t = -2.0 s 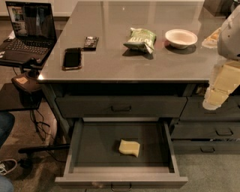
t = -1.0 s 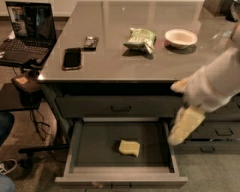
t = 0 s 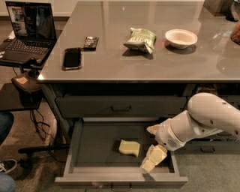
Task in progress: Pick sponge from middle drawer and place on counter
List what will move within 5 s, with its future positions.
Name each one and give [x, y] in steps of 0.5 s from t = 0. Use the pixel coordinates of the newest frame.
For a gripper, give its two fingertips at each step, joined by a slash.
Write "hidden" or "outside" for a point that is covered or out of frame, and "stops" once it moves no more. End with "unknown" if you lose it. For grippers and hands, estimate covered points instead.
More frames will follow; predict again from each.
robot gripper: [143, 171]/[148, 129] [145, 160]/[154, 121] [148, 151]/[162, 113] [144, 153]/[160, 116] [139, 155]/[157, 120] [136, 154]/[155, 121] [128, 145]/[149, 118] [125, 150]/[145, 123] [121, 155]/[142, 127] [123, 150]/[144, 125] [122, 150]/[143, 128]

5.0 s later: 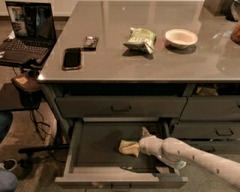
yellow sponge: [129, 148] [129, 148] [129, 148] [129, 148] [130, 147] [132, 146] [138, 142] [165, 135] [179, 132] [181, 133] [187, 138]
robot gripper: [122, 150]/[143, 128] [121, 152]/[142, 130] [119, 155]/[142, 134] [120, 155]/[140, 136] [123, 152]/[136, 138] [127, 148]/[136, 138] [134, 143]/[140, 135] [160, 134]/[167, 127] [174, 131]/[180, 124] [176, 132]/[182, 125] [180, 135]/[187, 127]

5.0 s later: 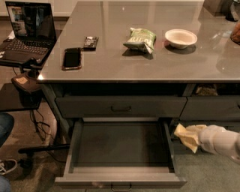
yellow sponge: [187, 138] [187, 138] [189, 134] [203, 114] [217, 94] [219, 65] [194, 19] [177, 11] [174, 12] [156, 7] [151, 5]
robot gripper: [180, 135]/[187, 127] [180, 136]/[187, 127] [181, 133]/[189, 123] [196, 114]/[204, 102] [210, 94]/[220, 81] [212, 65]/[222, 51] [186, 18]/[196, 3] [170, 8]/[179, 0] [165, 9]/[176, 0] [148, 3]/[157, 0] [143, 1]/[152, 0]

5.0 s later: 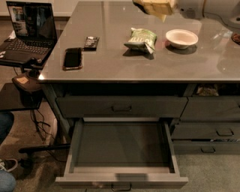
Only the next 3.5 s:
yellow sponge: [151, 5] [132, 12] [115, 21] [119, 34] [119, 42] [122, 49] [123, 51] [122, 51]
robot gripper: [143, 1]/[152, 0] [122, 11]/[131, 2] [107, 22]/[113, 7] [112, 35]/[117, 22] [112, 43]/[117, 31] [115, 50]/[120, 38] [116, 52]/[121, 41] [113, 55]/[123, 37]

